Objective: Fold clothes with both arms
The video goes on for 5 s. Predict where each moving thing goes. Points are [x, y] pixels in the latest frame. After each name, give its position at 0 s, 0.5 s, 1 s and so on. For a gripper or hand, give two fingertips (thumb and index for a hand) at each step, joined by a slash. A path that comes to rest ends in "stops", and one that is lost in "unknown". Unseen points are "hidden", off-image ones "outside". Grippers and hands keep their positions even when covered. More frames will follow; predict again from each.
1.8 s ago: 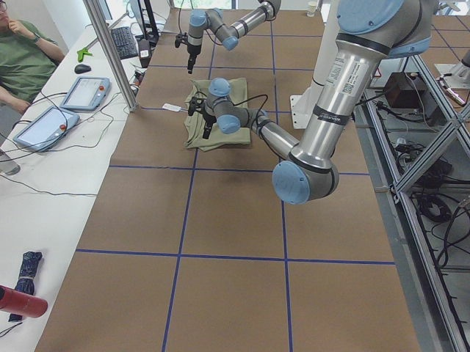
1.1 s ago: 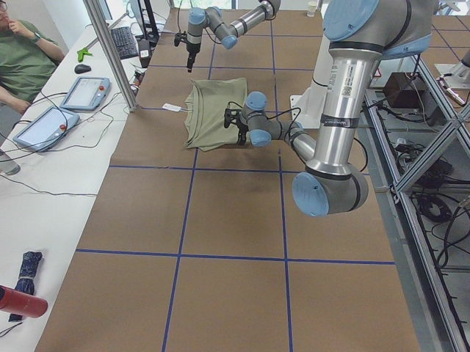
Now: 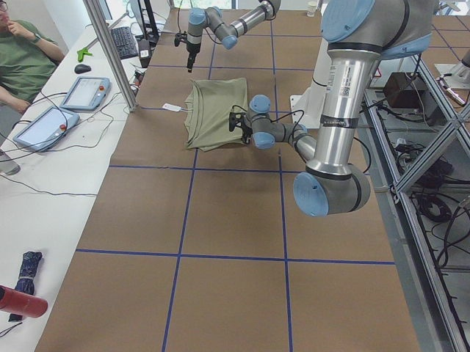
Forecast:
olive green shirt: [217, 114] [212, 120] [207, 126] [201, 131] [195, 134] [188, 138] [188, 138] [188, 138] [188, 138] [188, 138] [197, 130]
robot's left gripper: [243, 140]/[243, 139] [237, 148]/[237, 147] [195, 161]/[195, 160] [154, 166]/[154, 165] [141, 162]/[145, 157] [147, 160]/[157, 146] [149, 159]/[159, 145] stops
robot's right gripper: [190, 72]/[193, 63] [190, 72]/[193, 63] [190, 72]/[193, 63] [190, 72]/[193, 63] [190, 77]/[194, 69] [191, 97]/[197, 90] [196, 110]/[200, 104] [198, 112]/[200, 108] [198, 112]/[200, 108] [199, 111]/[199, 110] [199, 106]/[199, 106]

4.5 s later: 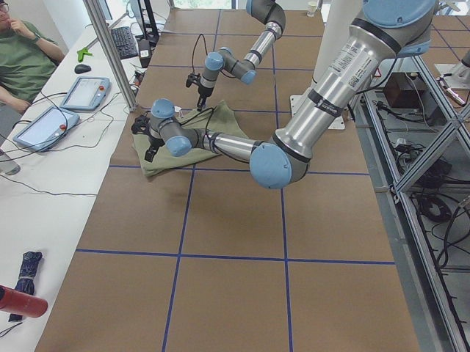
olive green shirt: [188, 138] [198, 129] [208, 120] [216, 113] stops
hand on the left: [30, 105]/[29, 111] [30, 105]/[29, 111] [30, 105]/[29, 111] [30, 105]/[29, 111] [30, 105]/[29, 111] [30, 105]/[29, 111] [30, 105]/[29, 111] [30, 105]/[29, 111] [29, 100]/[29, 106] [24, 83]/[26, 88] [21, 72]/[25, 76]
robot's right gripper: [199, 110]/[199, 110] [200, 105]/[200, 105] [217, 91]/[217, 91] [240, 84]/[240, 84] [245, 87]/[245, 85] [245, 92]/[245, 83] [248, 99]/[246, 90] [251, 99]/[248, 90] [251, 96]/[248, 87] [250, 87]/[248, 79] [248, 86]/[247, 82]

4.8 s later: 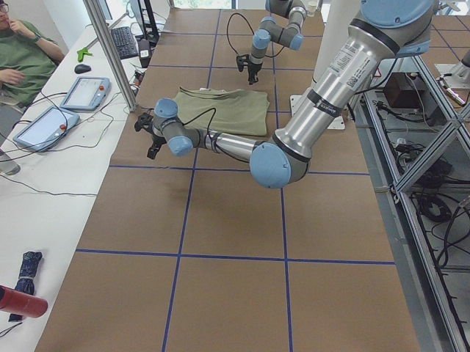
hand on the left: [21, 72]/[25, 76] outside outside outside outside [16, 100]/[19, 103] stops
hand on the right: [10, 23]/[9, 19] [13, 22]/[11, 19] [16, 22]/[14, 18] stops
robot's left gripper: [153, 158]/[163, 144] [153, 158]/[163, 144] [153, 158]/[163, 144] [154, 158]/[163, 144] [154, 158]/[163, 144] [154, 158]/[163, 144] [154, 158]/[164, 144] [154, 158]/[164, 144] [154, 158]/[164, 144] [155, 156]/[165, 142] [178, 148]/[184, 132]
robot's right gripper: [251, 84]/[249, 80] [239, 92]/[238, 87] [233, 96]/[232, 91] [233, 94]/[232, 88] [233, 85]/[232, 80] [228, 85]/[226, 77] [214, 94]/[213, 84] [214, 95]/[214, 85] [217, 88]/[215, 77] [214, 81]/[212, 70] [215, 80]/[216, 71]

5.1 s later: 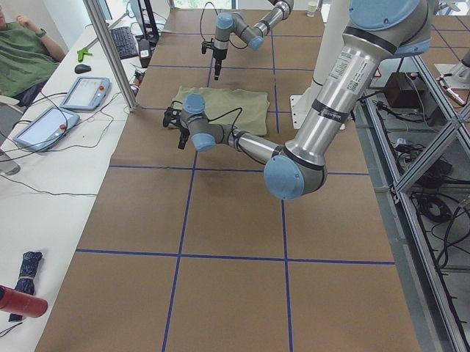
robot's left gripper: [185, 146]/[190, 130] [229, 136]/[230, 119] [254, 135]/[251, 119] [261, 137]/[258, 122] [263, 137]/[259, 123] [265, 136]/[262, 123] [264, 129]/[263, 126] stops
robot's right gripper: [217, 79]/[218, 72] [230, 76]/[235, 72] [235, 76]/[240, 73] [236, 76]/[241, 73] [236, 76]/[241, 73] [236, 76]/[241, 73] [237, 77]/[242, 74] [246, 83]/[254, 80] [258, 93]/[268, 89] [259, 98]/[268, 93] [257, 99]/[266, 95]

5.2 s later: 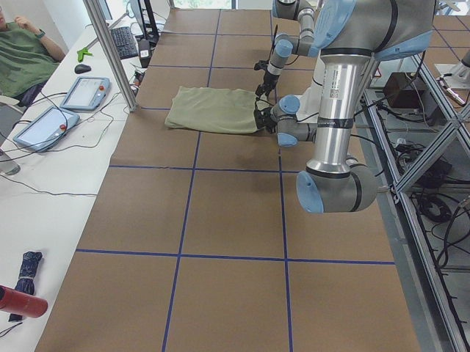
olive green shirt: [219, 111] [219, 111] [218, 111] [221, 109] [224, 107] [235, 108] [240, 110] [237, 111] [234, 111] stops
robot's left gripper: [264, 126]/[264, 125] [264, 125]/[264, 124] [264, 124]/[264, 123] [264, 122]/[264, 121] [275, 105]/[274, 104] [286, 84]/[285, 83] [258, 93]/[258, 93] [230, 109]/[230, 108] [220, 118]/[220, 117] [216, 120]/[216, 119] [210, 123]/[212, 113]
robot's right gripper: [257, 100]/[266, 96] [257, 101]/[265, 97] [258, 101]/[264, 98] [260, 99]/[261, 99] [264, 81]/[265, 81] [271, 64]/[272, 63] [253, 75]/[254, 75] [235, 84]/[235, 83] [224, 92]/[224, 91] [219, 91]/[219, 91] [216, 93]/[220, 87]

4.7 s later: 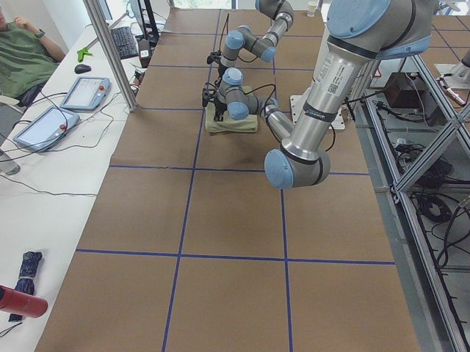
robot's left gripper: [215, 120]/[216, 119] [207, 125]/[210, 111] [204, 127]/[208, 112] [204, 127]/[208, 112] [204, 126]/[208, 111] [204, 126]/[208, 111] [201, 132]/[206, 117] [208, 134]/[212, 121] [222, 132]/[226, 120] [218, 135]/[222, 124] [194, 136]/[198, 126]
robot's right gripper: [218, 92]/[219, 91] [218, 93]/[224, 86] [230, 104]/[232, 94] [221, 101]/[222, 89] [203, 87]/[203, 75] [195, 80]/[196, 68] [192, 63]/[192, 54] [191, 54]/[190, 45] stops

